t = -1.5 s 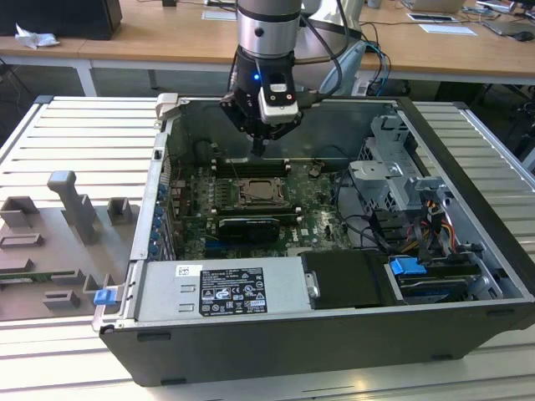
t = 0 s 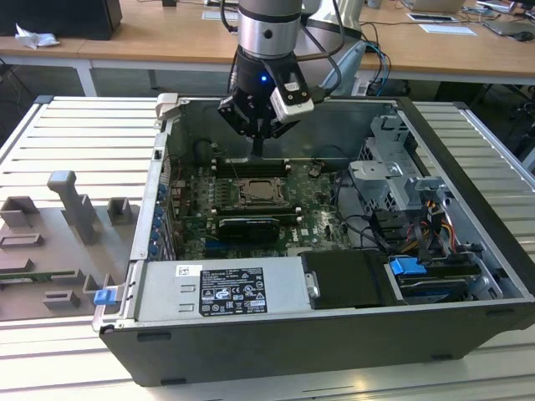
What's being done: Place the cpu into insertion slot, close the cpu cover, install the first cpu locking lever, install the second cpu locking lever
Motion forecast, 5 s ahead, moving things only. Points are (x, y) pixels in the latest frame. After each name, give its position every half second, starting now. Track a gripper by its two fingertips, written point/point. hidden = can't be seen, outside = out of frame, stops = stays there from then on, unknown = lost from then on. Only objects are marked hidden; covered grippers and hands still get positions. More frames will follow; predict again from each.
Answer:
gripper: (257, 156)/(257, 156) (258, 156)/(258, 156) (258, 156)/(258, 156) (258, 156)/(258, 156) (254, 157)/(254, 157) (250, 158)/(249, 158) (246, 159)/(246, 159) (244, 159)/(244, 159) (240, 160)/(239, 160) (232, 161)/(232, 161) (226, 164)/(226, 164)

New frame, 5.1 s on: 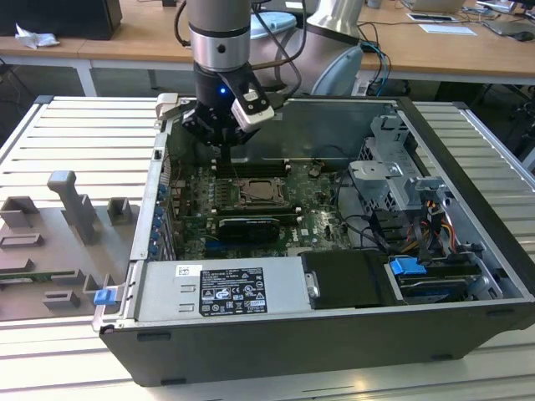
metal CPU locking lever: (234, 170) (234, 170) (234, 170) (234, 170) (234, 170) (234, 170) (235, 169) (237, 169) (238, 168) (240, 168) (252, 170)
gripper: (225, 164)/(225, 164) (222, 164)/(222, 164) (221, 163)/(221, 163) (221, 161)/(220, 161) (221, 161)/(220, 161) (221, 161)/(221, 161) (225, 161)/(224, 161) (228, 161)/(228, 161) (231, 161)/(231, 161) (236, 161)/(236, 161) (242, 162)/(242, 162)

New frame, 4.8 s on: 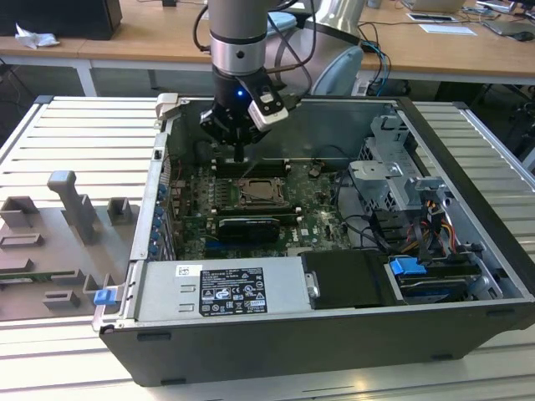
gripper: (240, 161)/(240, 161) (245, 162)/(244, 162) (250, 158)/(250, 158) (250, 158)/(250, 158) (253, 161)/(252, 161) (253, 163)/(253, 163) (254, 164)/(254, 164) (256, 165)/(256, 165) (259, 167)/(258, 167) (262, 168)/(262, 169) (265, 170)/(265, 170)

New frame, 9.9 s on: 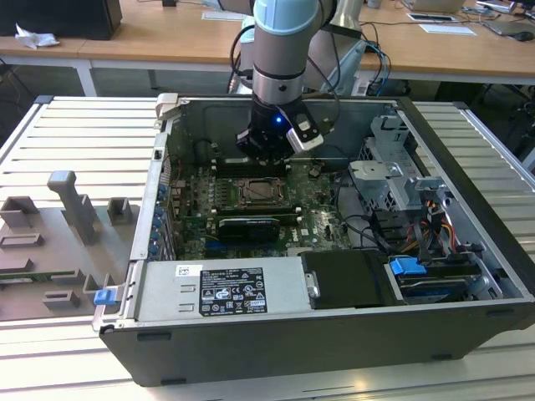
gripper: (269, 174)/(268, 175) (269, 171)/(269, 171) (269, 172)/(269, 172) (270, 173)/(269, 173) (270, 174)/(269, 174) (270, 175)/(270, 175) (270, 175)/(270, 175) (271, 167)/(270, 167) (271, 168)/(271, 168) (271, 168)/(271, 168) (272, 164)/(272, 164)

